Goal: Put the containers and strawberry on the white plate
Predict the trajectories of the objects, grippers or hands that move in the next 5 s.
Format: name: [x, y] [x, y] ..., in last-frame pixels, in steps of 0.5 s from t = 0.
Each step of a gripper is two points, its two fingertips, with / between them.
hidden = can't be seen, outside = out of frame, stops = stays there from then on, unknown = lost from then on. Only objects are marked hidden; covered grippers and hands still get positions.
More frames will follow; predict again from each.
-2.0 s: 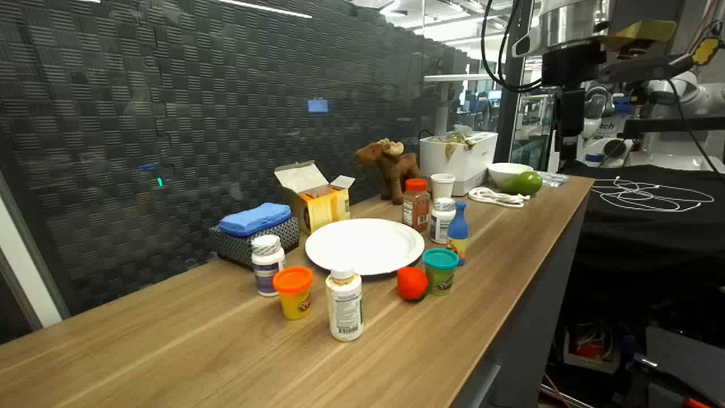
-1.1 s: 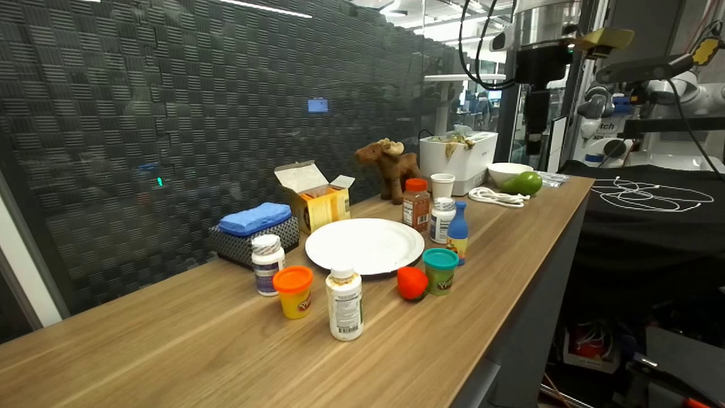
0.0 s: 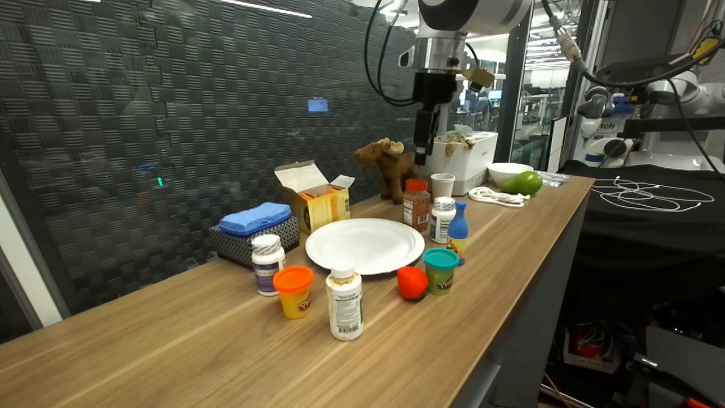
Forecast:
spice jar with red lid: [416, 205] [416, 205] [416, 205] [415, 202] [400, 183] [366, 192] [355, 205] [344, 216] stops
gripper: [427, 156]/[421, 166] [428, 178]/[422, 188] [422, 188]/[417, 197] [420, 186]/[417, 192] [403, 162]/[400, 169] [370, 175]/[367, 183] [351, 196]/[349, 203] [349, 195]/[347, 203] [355, 168]/[353, 179] [409, 152]/[402, 163] [444, 172]/[429, 184]

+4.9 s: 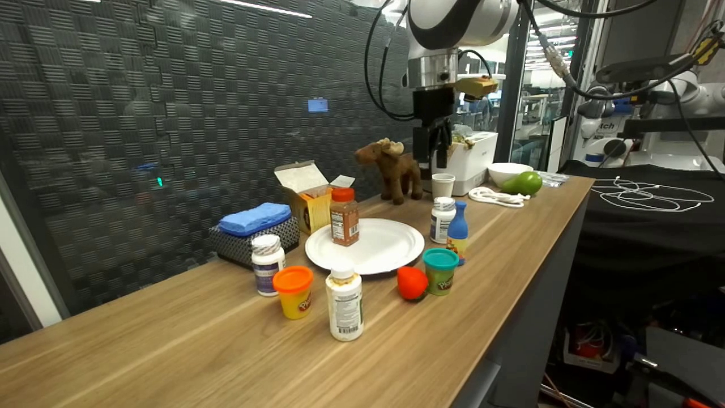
white pill bottle with purple label: [443, 220] [443, 220] [443, 220] [442, 219] [437, 212] [426, 195] [402, 182] [385, 209] [379, 214] [375, 215] [372, 216]
gripper: [442, 169]/[428, 181] [452, 192]/[434, 204] [460, 202]/[439, 214] [459, 210]/[446, 217] [461, 203]/[452, 209] [454, 189]/[445, 195] [420, 173]/[413, 178] [403, 198]/[397, 200] [395, 202]/[392, 206] [391, 203]/[389, 208] [385, 202]/[383, 208]

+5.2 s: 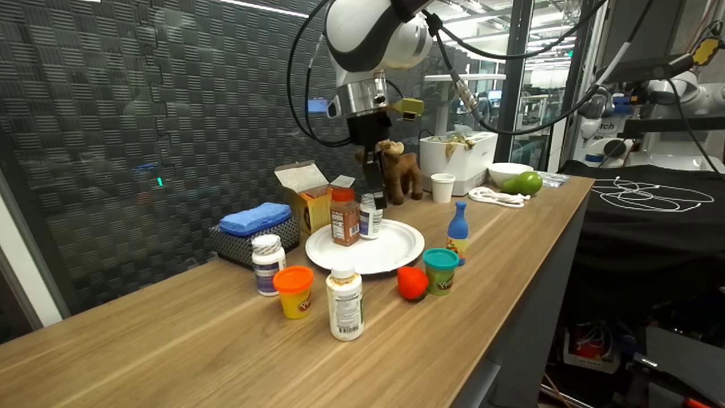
white pill bottle with purple label: [268, 265] [268, 265] [268, 265] [268, 265] [268, 265] [268, 265] [268, 265] [268, 265] [268, 265] [267, 264] [281, 249]
gripper: [384, 203]/[383, 209] [383, 184]/[384, 198] [354, 157]/[351, 173] [319, 165]/[311, 181] [323, 165]/[315, 180] [310, 171]/[291, 191] [299, 190]/[268, 221] [287, 230]/[254, 262] [278, 232]/[245, 261] [265, 239]/[247, 253] [261, 226]/[241, 239]

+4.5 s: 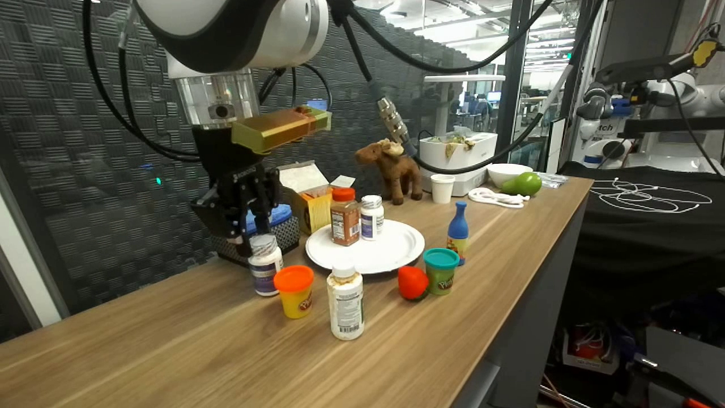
white pill bottle with purple label: [372, 218] [372, 218] [372, 218] [372, 218] [373, 218] [374, 218] [370, 220] [366, 222] [364, 226] stops
white pill bottle with purple label: [266, 265] [280, 250] [294, 235] [307, 223] [319, 219] [330, 217] [324, 222] [318, 227] [313, 232] [308, 236] [306, 238]
white paper plate: [365, 246] [365, 246] [365, 246] [365, 246] [365, 246] [364, 246] [355, 247] [346, 248] [342, 252] [338, 256] [336, 257]
gripper: [265, 239]/[247, 254] [260, 228]/[241, 241] [279, 194]/[259, 206] [312, 203]/[295, 214] [334, 198]/[317, 209] [331, 196]/[315, 206] [325, 204]/[310, 213] [319, 207]/[304, 216] [307, 216]/[290, 225] [309, 216]/[279, 235] [291, 196]/[252, 224]

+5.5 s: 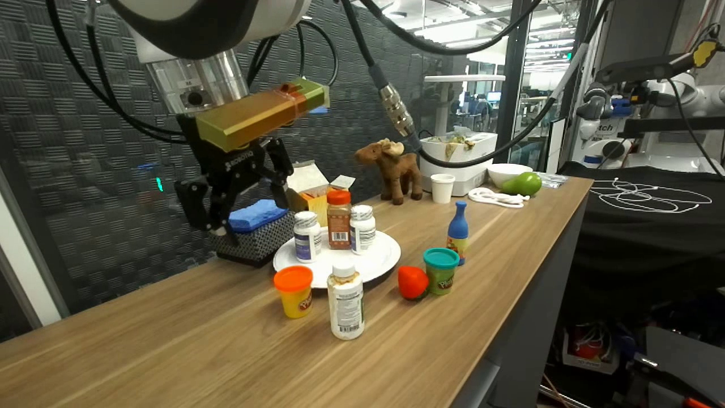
yellow Play-Doh tub with orange lid: [294, 292] [294, 292] [294, 292] [294, 292] [294, 292] [294, 286] [299, 269] [316, 248] [336, 239] [327, 248] [311, 259]
gripper: [281, 207]/[237, 242] [282, 237]/[234, 275] [284, 247]/[231, 284] [305, 255]/[256, 291] [311, 263]/[262, 297] [304, 278]/[276, 297] [305, 248]/[276, 265] [324, 232]/[298, 247] [348, 225]/[326, 239] [337, 234]/[318, 249] [315, 248]/[297, 264]

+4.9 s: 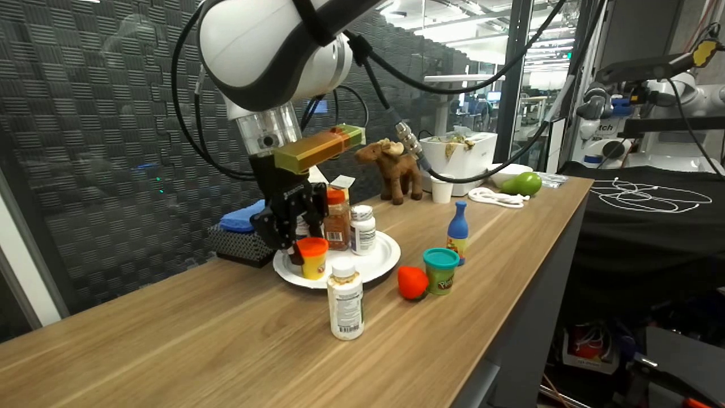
gripper: [319, 247]/[301, 263] [318, 241]/[289, 266] [315, 231]/[280, 261] [303, 226]/[257, 257] [296, 225]/[243, 261] [297, 220]/[242, 256] [315, 204]/[252, 239] [337, 237]/[278, 267] [355, 246]/[295, 275] [365, 256]/[306, 287] [360, 261]/[316, 282]

